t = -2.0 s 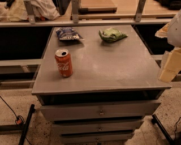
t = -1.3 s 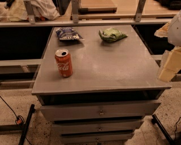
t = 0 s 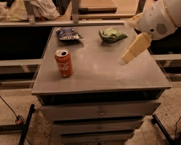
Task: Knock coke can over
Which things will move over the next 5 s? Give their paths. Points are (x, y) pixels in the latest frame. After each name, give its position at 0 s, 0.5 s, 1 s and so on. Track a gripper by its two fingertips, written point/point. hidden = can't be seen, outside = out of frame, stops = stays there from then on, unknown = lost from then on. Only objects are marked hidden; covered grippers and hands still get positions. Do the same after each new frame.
robot gripper: (120, 64)/(124, 23) (110, 60)/(115, 20) (103, 60)/(109, 20) (95, 61)/(98, 23) (87, 63)/(89, 27) (83, 65)/(85, 32) (79, 68)/(80, 35) (73, 72)/(72, 38) (68, 75)/(67, 42) (66, 77)/(64, 45) (63, 79)/(61, 47)

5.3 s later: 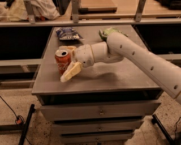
red coke can: (64, 63) (64, 63) (64, 63) (64, 63) (64, 64) (63, 64) (62, 65) (66, 62) (73, 53) (79, 46) (84, 48)
robot gripper: (62, 80)/(59, 48) (62, 81)/(59, 48) (63, 82)/(59, 49) (64, 81)/(59, 50) (62, 80)/(60, 51) (59, 78)/(59, 55) (57, 75)/(58, 58) (60, 70)/(62, 55) (67, 60)/(69, 46) (74, 55)/(75, 41) (81, 57)/(81, 44)

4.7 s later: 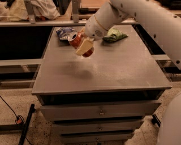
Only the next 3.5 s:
red coke can: (81, 44) (84, 49) (83, 52) (81, 54) (79, 56) (77, 57) (74, 60) (65, 67)
robot gripper: (77, 54)/(77, 40) (82, 59)/(82, 45) (83, 62)/(82, 49) (81, 65)/(81, 52) (80, 67)/(79, 53) (78, 69)/(78, 55) (77, 72)/(76, 57) (81, 80)/(77, 50)

